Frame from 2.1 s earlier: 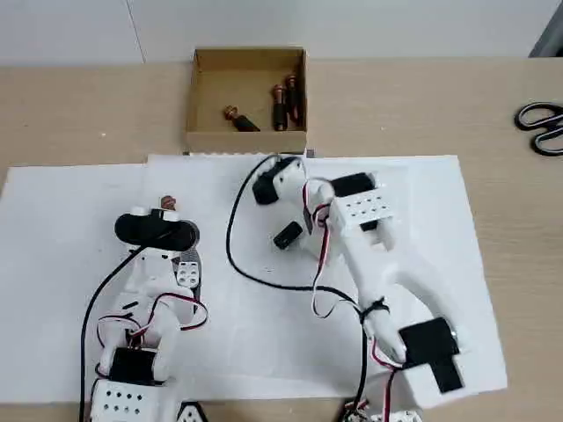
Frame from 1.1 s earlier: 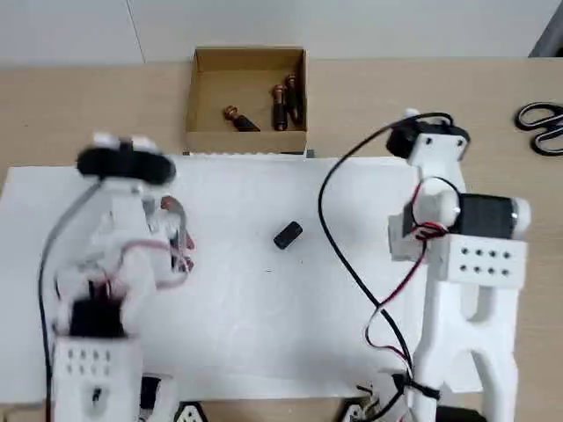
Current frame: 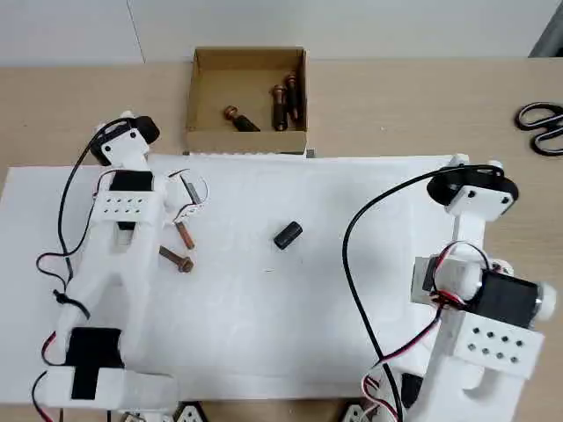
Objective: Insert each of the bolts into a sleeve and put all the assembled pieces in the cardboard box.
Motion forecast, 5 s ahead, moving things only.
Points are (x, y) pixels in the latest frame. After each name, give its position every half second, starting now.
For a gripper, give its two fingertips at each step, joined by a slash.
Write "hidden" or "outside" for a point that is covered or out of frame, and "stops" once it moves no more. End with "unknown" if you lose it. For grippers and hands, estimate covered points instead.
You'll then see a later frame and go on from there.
left gripper: (161, 211)/(183, 201) (151, 203)/(178, 193) (156, 205)/(182, 194) (161, 207)/(187, 195) (163, 215)/(198, 201) (155, 222)/(190, 207) (161, 223)/(178, 218) (160, 224)/(176, 218) (159, 224)/(175, 218) (154, 222)/(170, 216) (159, 221)/(175, 215)

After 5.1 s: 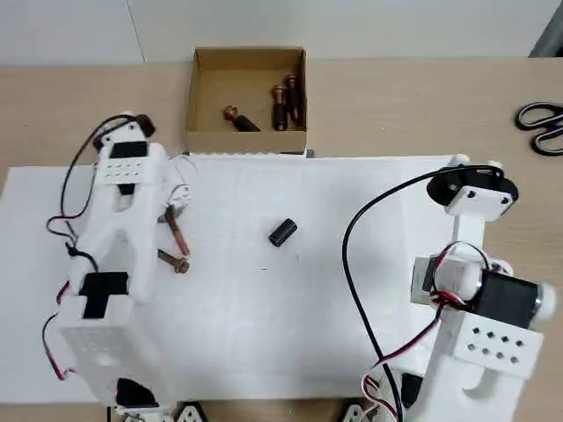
copper bolt: (176, 230) (176, 208) (177, 186) (187, 196) (222, 221) (237, 231) (247, 237) (254, 241) (258, 242) (262, 245) (268, 252)
black sleeve: hidden hidden hidden hidden (293, 270) (289, 268) (284, 267) (281, 266) (280, 266) (278, 265) (276, 262)
left gripper: (161, 221)/(177, 215) (160, 195)/(176, 189) (159, 170)/(175, 164) (164, 183)/(183, 176) (199, 211)/(219, 204) (213, 219)/(234, 214) (223, 224)/(244, 219) (230, 225)/(252, 222) (235, 225)/(256, 222) (236, 228)/(261, 228) (235, 230)/(270, 238)
right gripper: (426, 278)/(443, 283) (400, 276)/(418, 275) (374, 274)/(392, 267) (334, 282)/(351, 271) (293, 276)/(309, 263) (281, 273)/(297, 261) (276, 271)/(292, 259) (274, 270)/(289, 258) (272, 271)/(288, 259) (270, 268)/(286, 255) (269, 261)/(286, 248)

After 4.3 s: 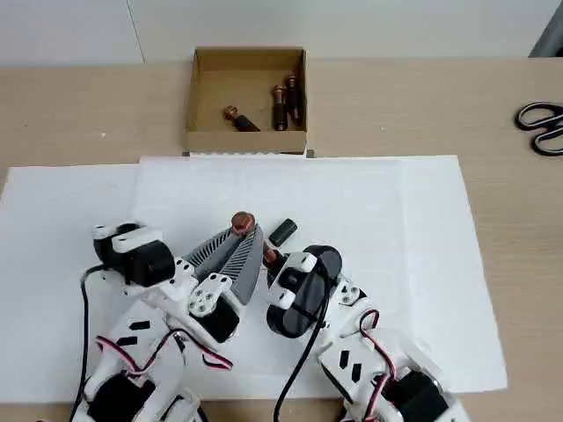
copper bolt: (259, 243) (265, 250) (271, 257) (284, 254) (307, 242) (326, 215) hidden hidden hidden hidden hidden
black sleeve: (279, 266) (277, 263) (274, 261) (286, 256) (308, 243) (327, 216) hidden hidden hidden hidden hidden
left gripper: (237, 227)/(258, 224) (235, 229)/(267, 234) (234, 231)/(275, 244) (206, 241)/(246, 252) (169, 238)/(188, 242) (161, 232)/(169, 232) (168, 231)/(175, 231) stops
right gripper: (271, 271)/(287, 258) (270, 264)/(286, 251) (268, 257)/(285, 244) (274, 250)/(290, 235) (292, 239)/(310, 224) (308, 215)/(328, 202) (300, 184)/(321, 174) (282, 155)/(301, 146) (263, 125)/(281, 118) (252, 114)/(274, 107) (249, 124)/(275, 117)

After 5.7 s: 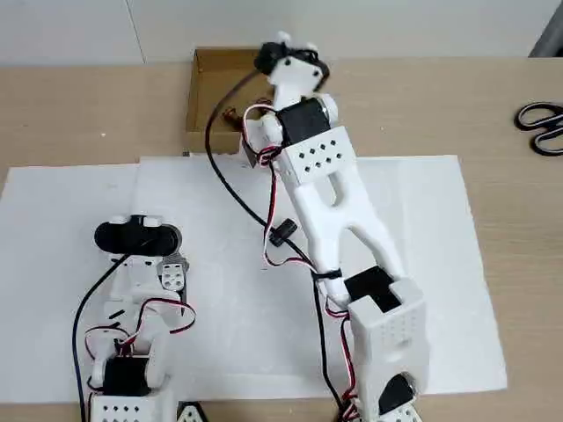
black sleeve: (282, 232) (282, 232) (282, 232) (282, 230) (281, 229) (279, 218) (328, 174) (386, 181) hidden hidden hidden
left gripper: (168, 231)/(175, 231) (168, 231)/(175, 231) (168, 231)/(175, 231) (168, 231)/(175, 231) (168, 231)/(175, 231) (168, 231)/(175, 231) (155, 226)/(162, 226) (125, 190)/(134, 191) (129, 202)/(137, 207) (141, 220)/(144, 232) (149, 227)/(150, 244)
right gripper: (254, 156)/(279, 156) (260, 186)/(287, 187) (259, 217)/(289, 215) (262, 220)/(288, 220) (266, 222)/(287, 226) (268, 213)/(286, 219) (318, 168)/(337, 177) (376, 176)/(395, 185) (408, 212)/(425, 221) (438, 243)/(454, 253) (443, 249)/(459, 259)

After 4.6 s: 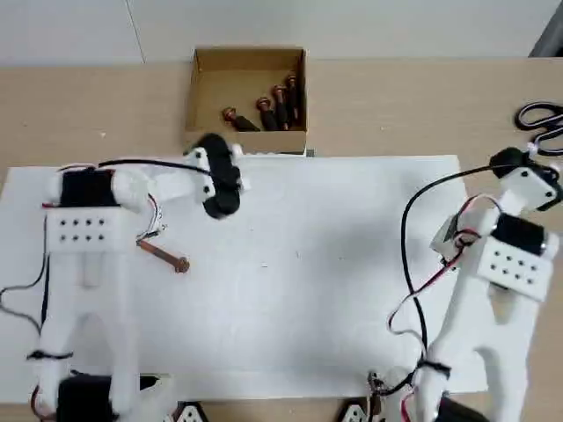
copper bolt: (165, 256) (165, 256) (165, 256) (165, 256) (165, 256) (165, 257) (171, 231) (177, 206) (183, 180) (172, 171) (183, 180)
black sleeve: hidden hidden hidden hidden hidden hidden hidden hidden hidden (361, 243) (336, 244)
left gripper: (143, 223)/(145, 237) (150, 228)/(152, 245) (154, 233)/(157, 257) (159, 238)/(161, 261) (163, 244)/(164, 263) (168, 250)/(167, 266) (175, 226)/(174, 241) (182, 202)/(180, 217) (188, 178)/(186, 193) (168, 158)/(182, 161) (172, 166)/(192, 163)
right gripper: (444, 249)/(460, 259) (443, 249)/(459, 259) (442, 249)/(458, 259) (442, 249)/(458, 259) (442, 249)/(458, 259) (442, 249)/(458, 259) (425, 248)/(442, 256) (408, 247)/(426, 253) (391, 246)/(410, 250) (359, 244)/(381, 241) (324, 246)/(345, 238)

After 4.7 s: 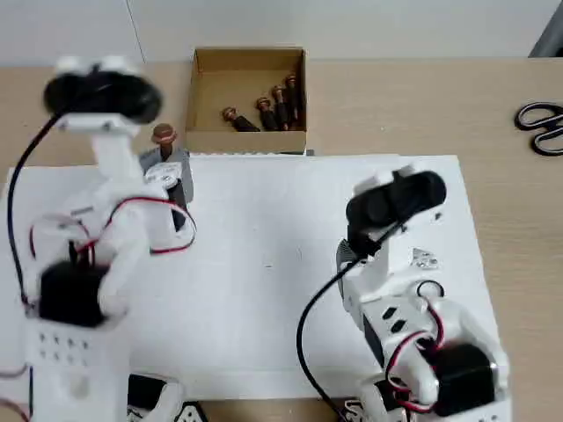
copper bolt: (168, 167) (193, 189) (218, 212) (227, 219) (231, 223) (229, 222) (231, 227) (242, 245) (256, 260) (263, 266) (272, 258)
black sleeve: (361, 243) (320, 245) (280, 247) (270, 249) (267, 252) (259, 259) (255, 263) (255, 263) (260, 265) (264, 266) (273, 258)
left gripper: (159, 149)/(180, 149) (180, 177)/(200, 173) (202, 204)/(220, 197) (210, 211)/(228, 204) (215, 214)/(233, 207) (213, 211)/(230, 205) (217, 215)/(233, 209) (229, 235)/(246, 230) (235, 249)/(259, 255) (234, 252)/(264, 271) (227, 244)/(247, 250)
right gripper: (347, 244)/(369, 237) (309, 248)/(329, 239) (272, 252)/(289, 240) (263, 255)/(278, 242) (260, 258)/(276, 245) (252, 265)/(268, 251) (248, 268)/(264, 255) (248, 268)/(264, 255) (250, 267)/(266, 254) (252, 266)/(268, 253) (261, 258)/(277, 245)

